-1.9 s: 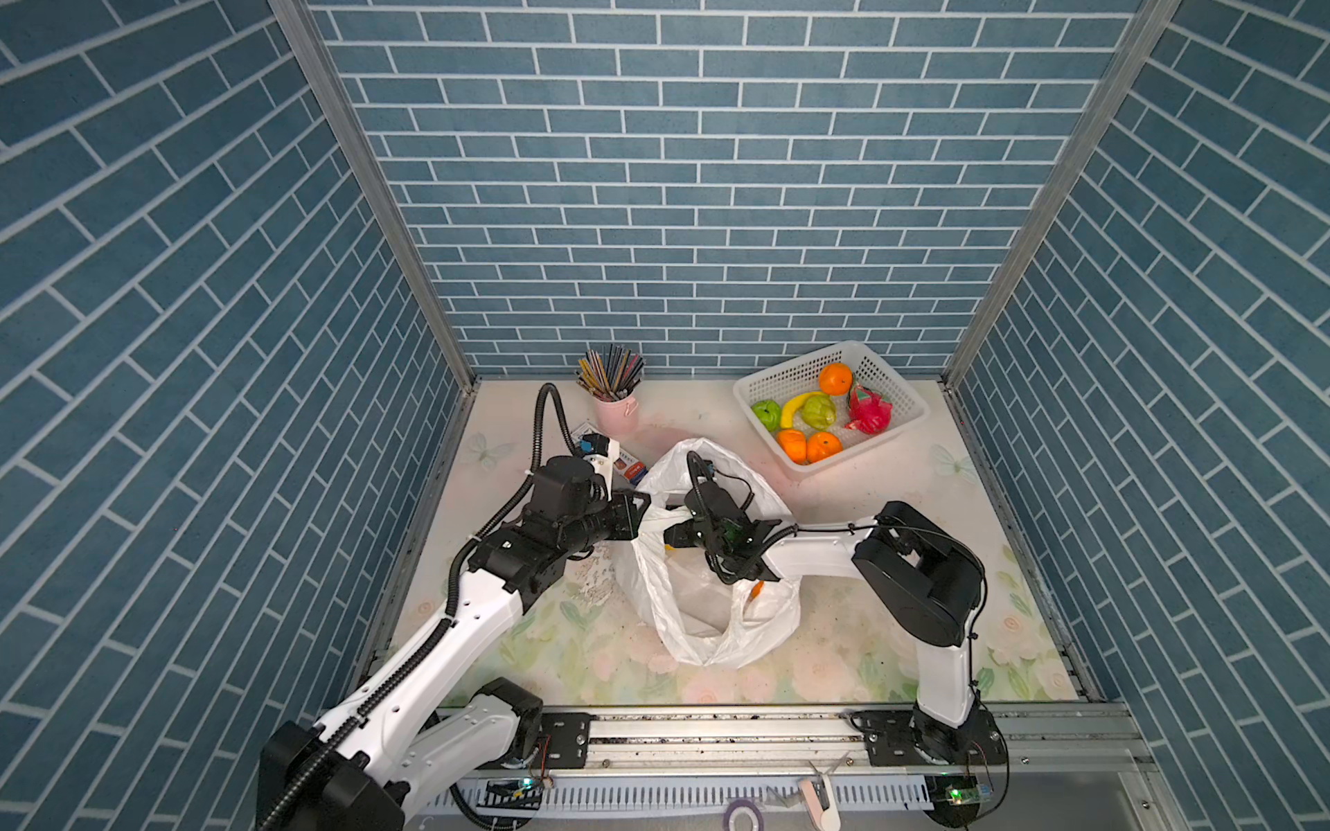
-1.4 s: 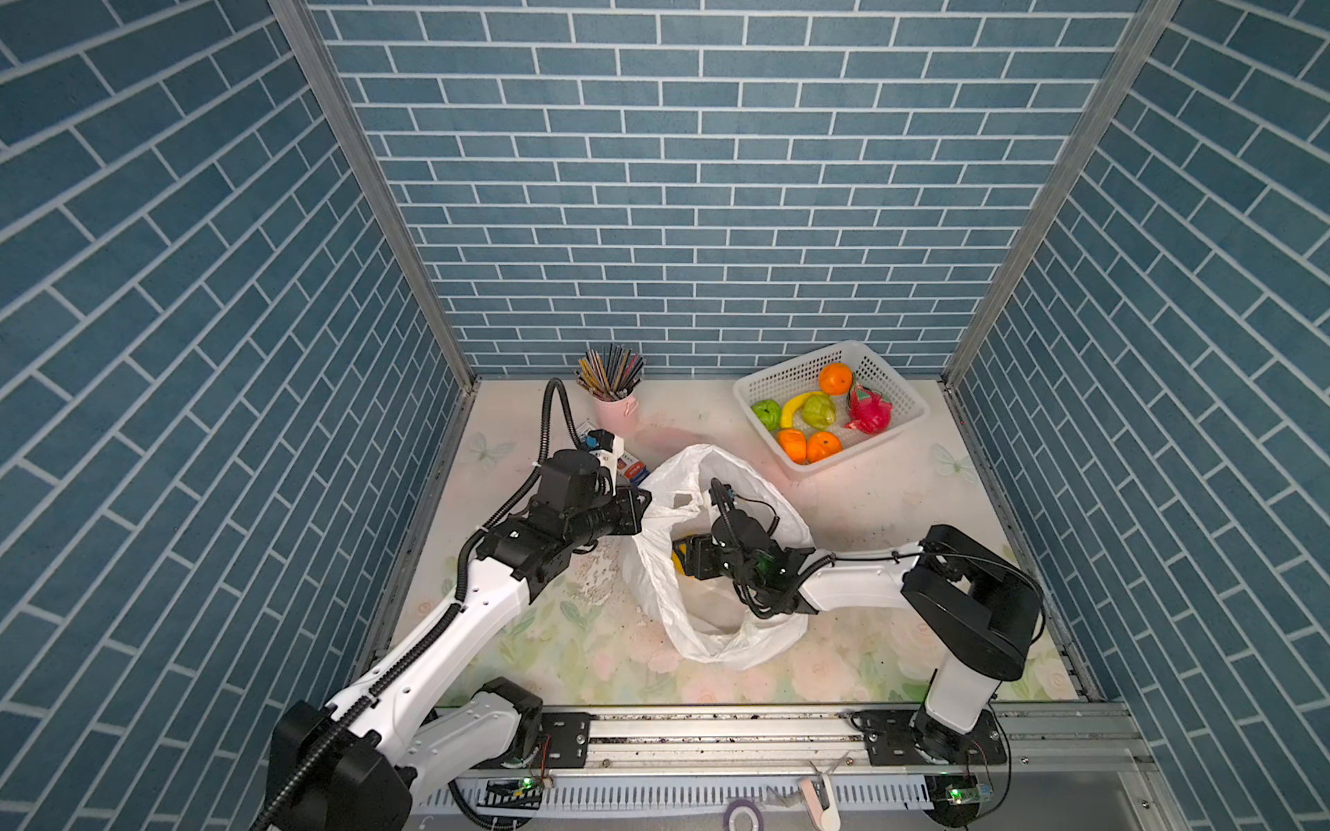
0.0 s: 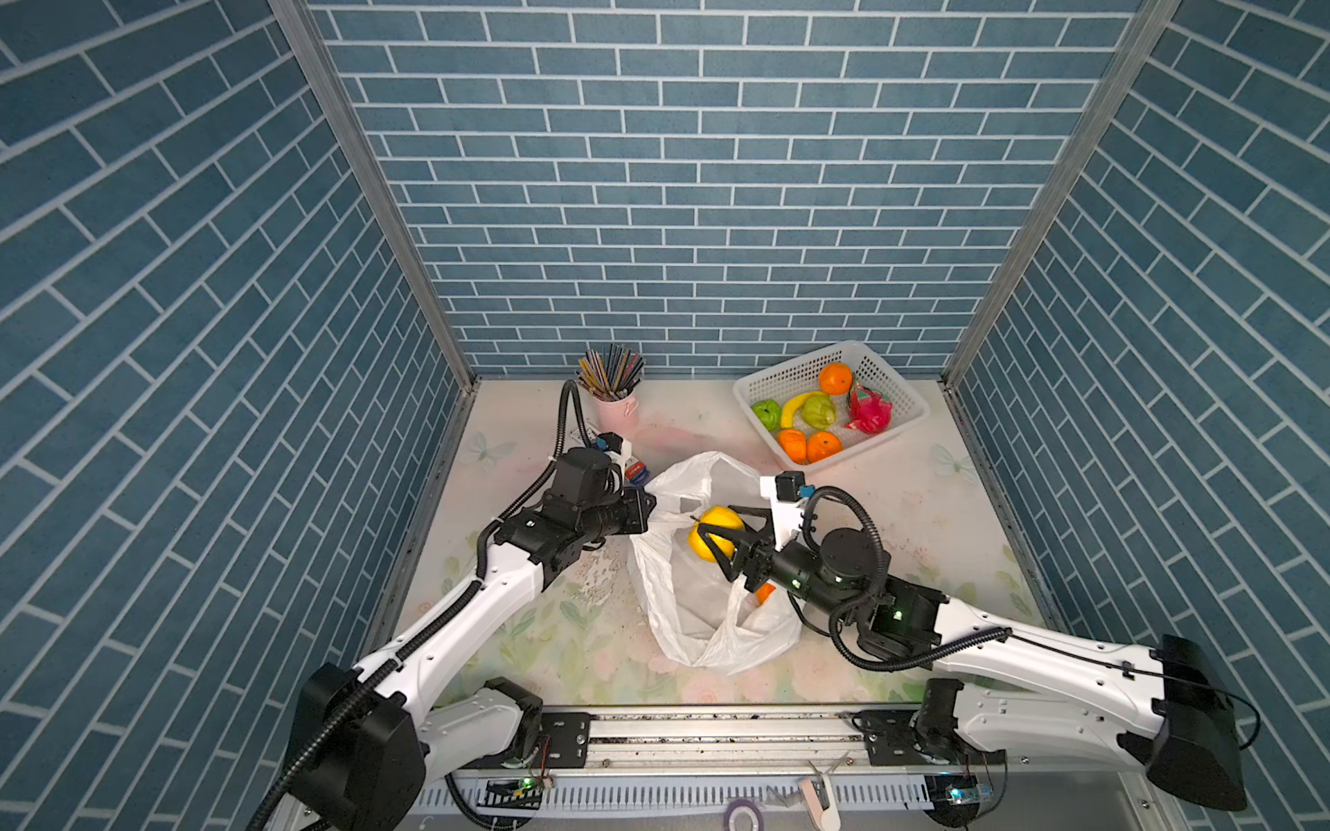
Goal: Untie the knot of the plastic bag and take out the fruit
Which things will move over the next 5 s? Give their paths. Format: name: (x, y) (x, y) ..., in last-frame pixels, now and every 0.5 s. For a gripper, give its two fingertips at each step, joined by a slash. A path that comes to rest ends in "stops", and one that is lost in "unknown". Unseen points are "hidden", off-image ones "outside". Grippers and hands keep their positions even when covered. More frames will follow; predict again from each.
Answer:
round yellow fruit: (715, 534) (759, 460) (815, 414) (841, 411) (849, 414) stops
left gripper: (655, 505)/(655, 499) (660, 516)/(670, 495) (661, 506)/(679, 475) (673, 506)/(696, 469) (676, 508)/(700, 469) (677, 509)/(700, 471) (679, 517)/(700, 482) (688, 524)/(709, 497) (688, 521)/(706, 499) (677, 520)/(687, 506) (670, 523)/(674, 512)
right gripper: (696, 528)/(729, 507) (745, 450)/(784, 437) (802, 396)/(830, 397) (833, 398)/(855, 390) (838, 407)/(859, 391) (829, 414)/(852, 399) (829, 387)/(847, 377) (788, 401)/(817, 401) (744, 509)/(781, 488) (772, 576)/(792, 561) (791, 628)/(799, 617)

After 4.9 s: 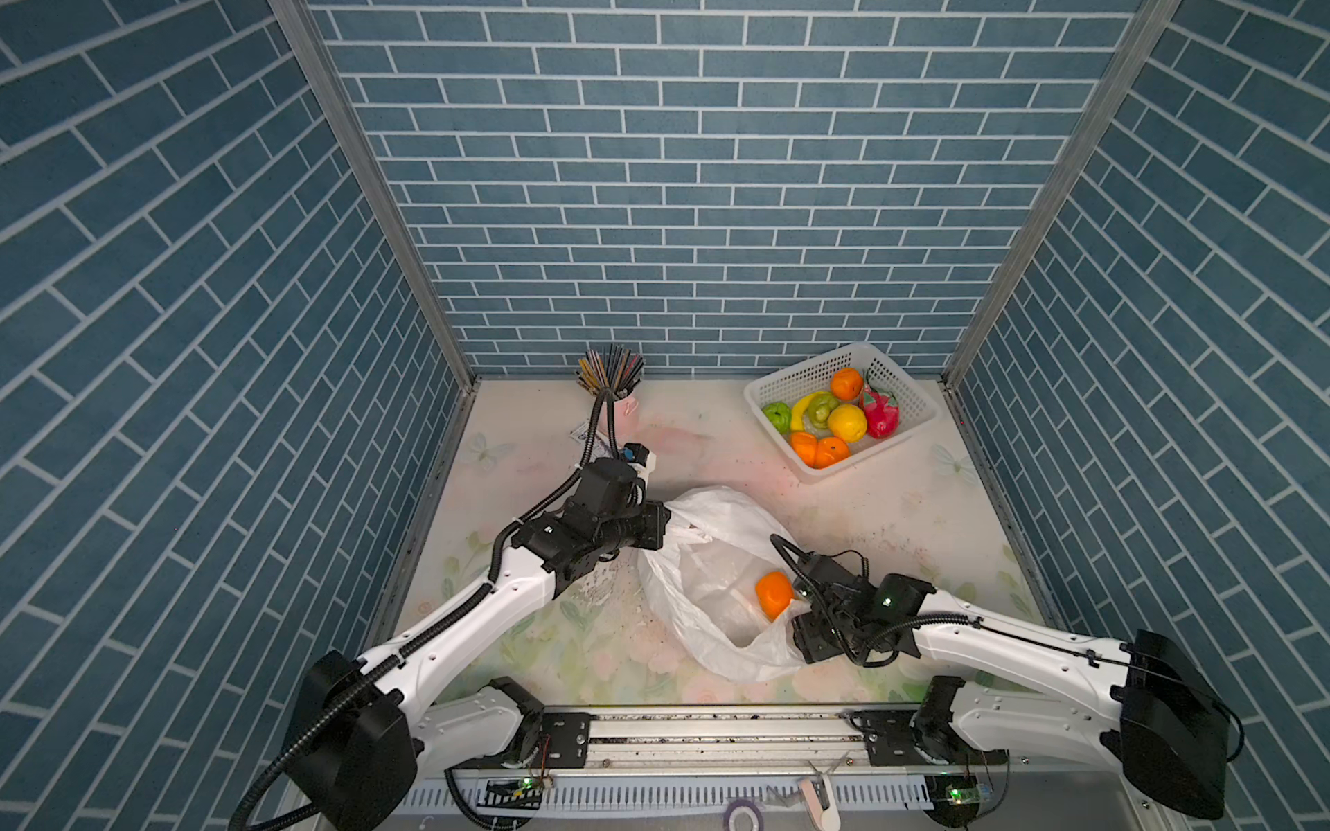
orange: (775, 594) (773, 594) (773, 600) (774, 603) (775, 605) hidden (764, 545) (788, 496) (839, 443) (837, 415) (819, 402)
left gripper: (669, 519)/(671, 511) (673, 538)/(686, 515) (678, 538)/(694, 511) (679, 538)/(696, 511) (679, 538)/(696, 511) (679, 538)/(696, 511) (674, 540)/(690, 513) (662, 546)/(674, 519) (636, 551)/(648, 521) (639, 541)/(661, 502) (637, 527)/(665, 482)
right gripper: (794, 629)/(800, 619) (781, 621)/(796, 607) (763, 580)/(785, 567) (752, 583)/(775, 573) (755, 605)/(782, 591) (751, 591)/(776, 573) (753, 547)/(778, 529) (782, 496)/(810, 487) (835, 436)/(862, 432) (830, 409)/(856, 404) (811, 393)/(837, 391)

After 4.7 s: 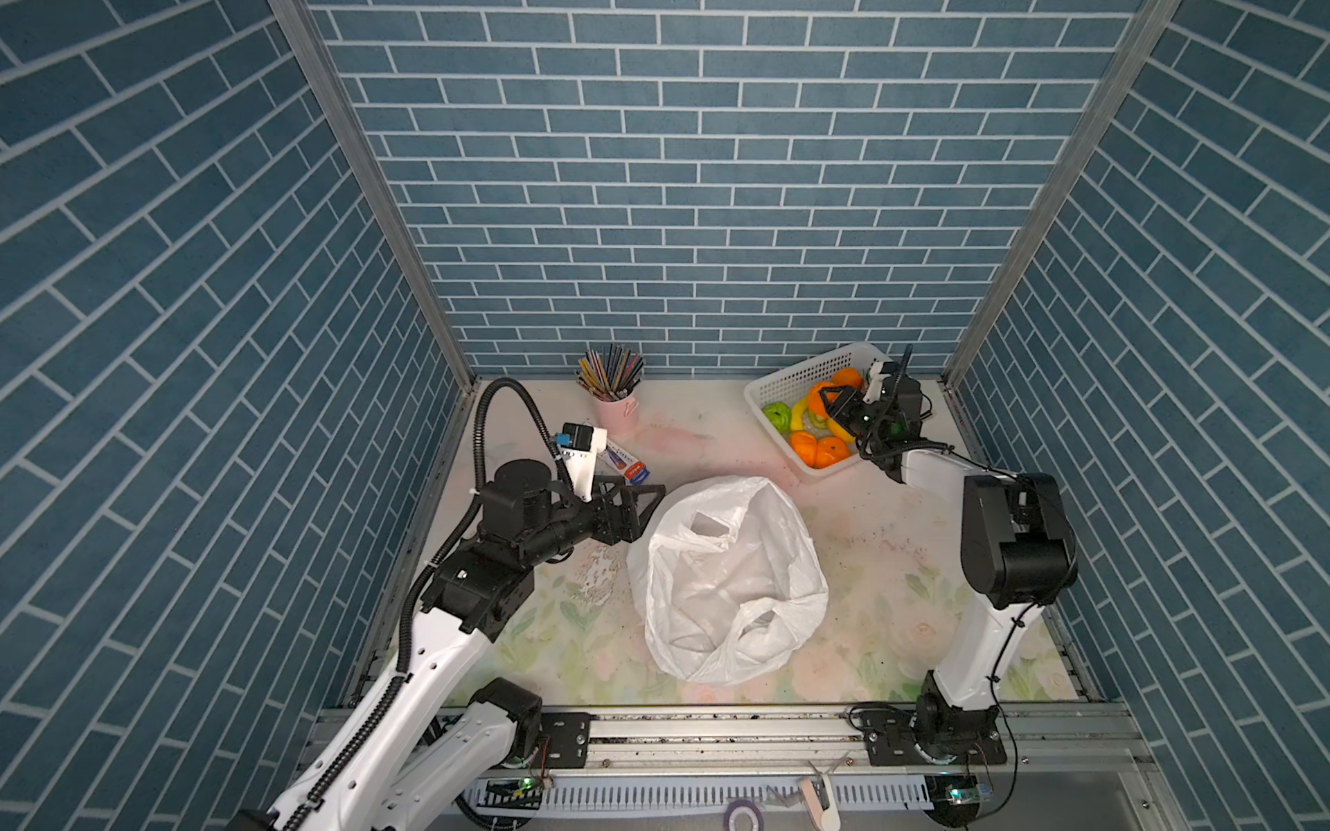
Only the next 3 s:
left gripper: (638, 532)/(665, 486) (636, 524)/(665, 478) (616, 514)/(641, 477) (582, 506)/(607, 490) (549, 499)/(576, 492) (545, 496)/(575, 490) (540, 488)/(572, 482)
right gripper: (819, 393)/(846, 388) (804, 393)/(829, 393) (826, 425)/(850, 413) (874, 493)/(892, 469) (890, 500)/(918, 492) (894, 488)/(925, 490) (894, 486)/(925, 488)

